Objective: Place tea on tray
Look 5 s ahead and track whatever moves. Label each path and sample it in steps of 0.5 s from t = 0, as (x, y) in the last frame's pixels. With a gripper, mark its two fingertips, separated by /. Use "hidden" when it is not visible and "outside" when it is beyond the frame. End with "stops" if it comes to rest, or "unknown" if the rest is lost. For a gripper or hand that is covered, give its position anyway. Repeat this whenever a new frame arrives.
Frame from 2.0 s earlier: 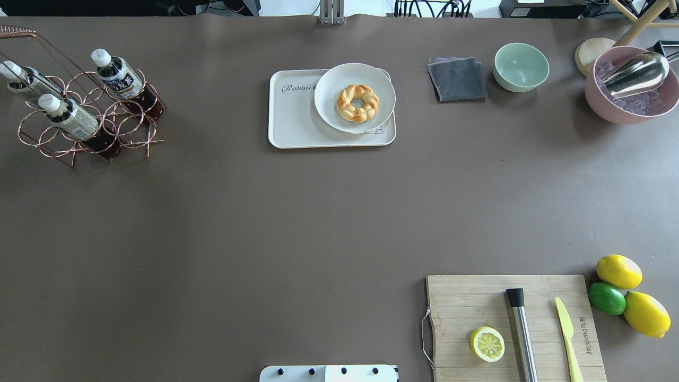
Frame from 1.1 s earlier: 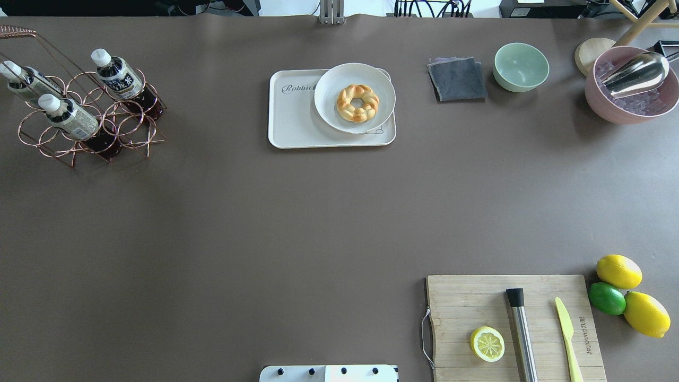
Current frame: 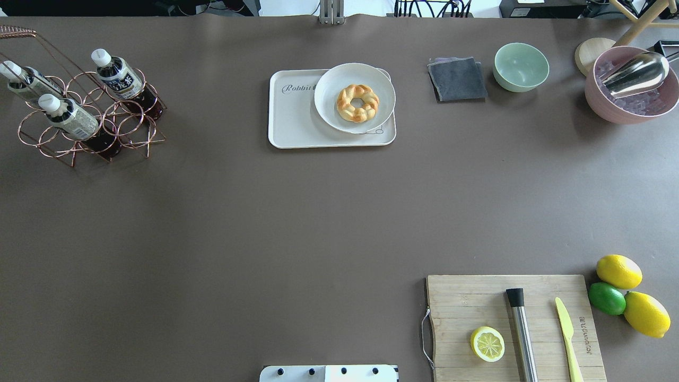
dark tea bottle with white cap: (83, 127) (83, 127) (83, 127) (83, 127) (83, 127) (83, 127) (83, 127) (83, 127) (83, 127) (73, 118) (60, 100)
robot's left gripper: outside outside outside outside outside/(12, 111) (7, 100)/(53, 98) (27, 100)/(69, 99) (35, 104)/(72, 103) (48, 105)/(65, 105) (46, 98)/(62, 98) outside/(16, 59)

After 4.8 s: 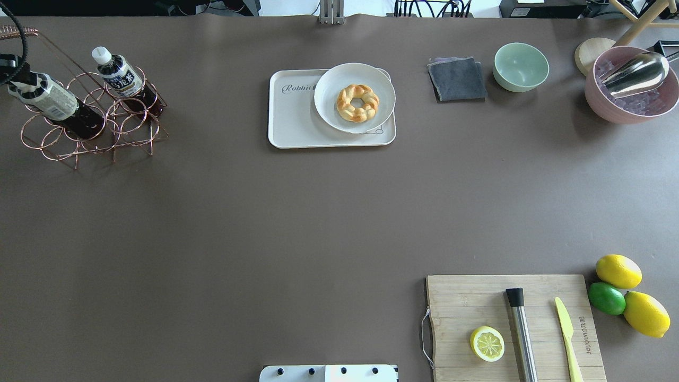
dark tea bottle with white cap: (62, 107) (57, 89) (138, 110) (254, 167) (296, 192) (320, 209) (333, 220) stops
robot's left gripper: (21, 80)/(38, 80) outside/(4, 41) (87, 68)/(109, 67) (233, 135)/(253, 134) (308, 180)/(326, 180) (327, 194)/(345, 194) (326, 195)/(344, 195) (321, 194)/(347, 195) (278, 162)/(316, 164) (190, 119)/(229, 127) (117, 107)/(154, 116)
robot's right gripper: outside outside outside outside outside outside outside outside (634, 114)/(675, 111) (466, 127)/(513, 137) (350, 175)/(402, 184)

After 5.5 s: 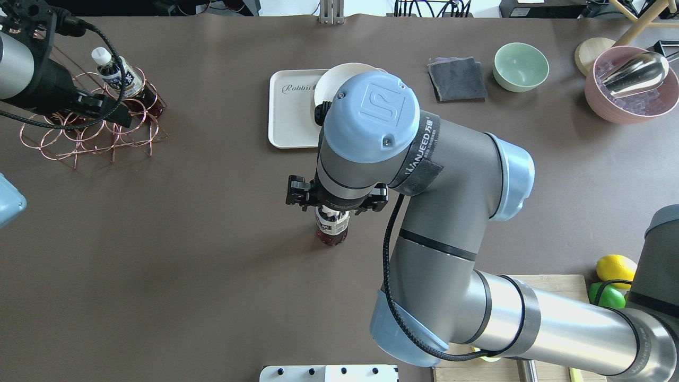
dark tea bottle with white cap: (333, 220) (332, 215) (331, 211) (330, 208) hidden hidden hidden hidden (292, 84) stops
robot's left gripper: (94, 113)/(131, 122) (94, 113)/(131, 123) (96, 114)/(133, 123) (83, 121)/(121, 130) (15, 160)/(56, 170) outside/(35, 175) outside/(32, 172) outside/(34, 172) outside/(20, 171) outside outside
robot's right gripper: (307, 206)/(354, 210) (314, 209)/(347, 211) (323, 206)/(341, 207) (322, 178)/(340, 179) (298, 105)/(316, 107) (277, 66)/(293, 68) (277, 67)/(293, 69) (265, 60)/(304, 62) (349, 70)/(396, 70) (549, 106)/(595, 93) outside

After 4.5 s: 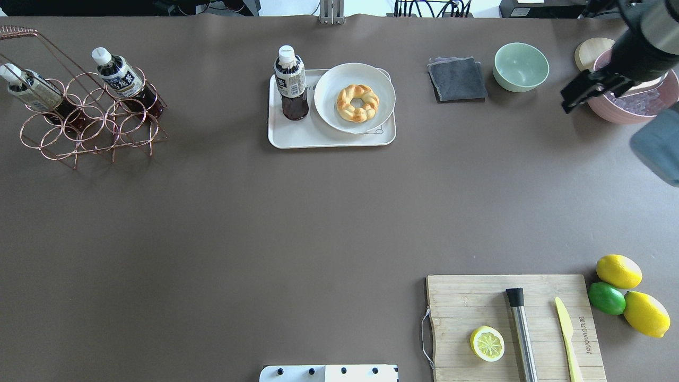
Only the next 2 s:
robot's right gripper: (563, 109)/(609, 95) outside outside outside outside

